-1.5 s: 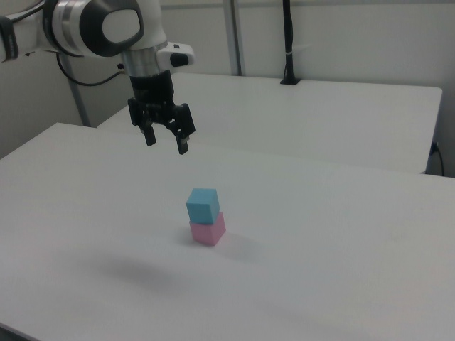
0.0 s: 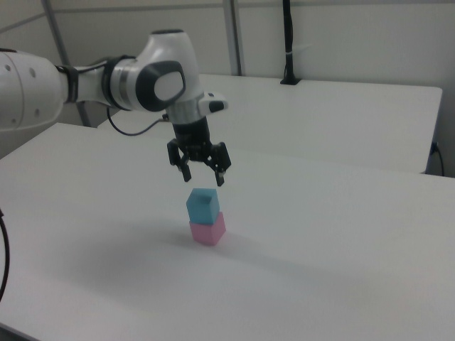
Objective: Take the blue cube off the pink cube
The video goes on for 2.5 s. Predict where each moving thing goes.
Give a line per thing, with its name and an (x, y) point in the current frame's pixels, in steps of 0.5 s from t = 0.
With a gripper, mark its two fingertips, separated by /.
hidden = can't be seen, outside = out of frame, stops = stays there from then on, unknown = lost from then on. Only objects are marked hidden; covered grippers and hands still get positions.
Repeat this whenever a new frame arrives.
blue cube: (203, 206) (204, 205) (191, 194) (180, 202) (173, 242) (165, 282)
robot gripper: (188, 180)/(220, 185) (190, 196)/(222, 202) (179, 180)/(207, 190) (169, 186)/(196, 197) (160, 227)/(192, 234) (151, 267)/(188, 271)

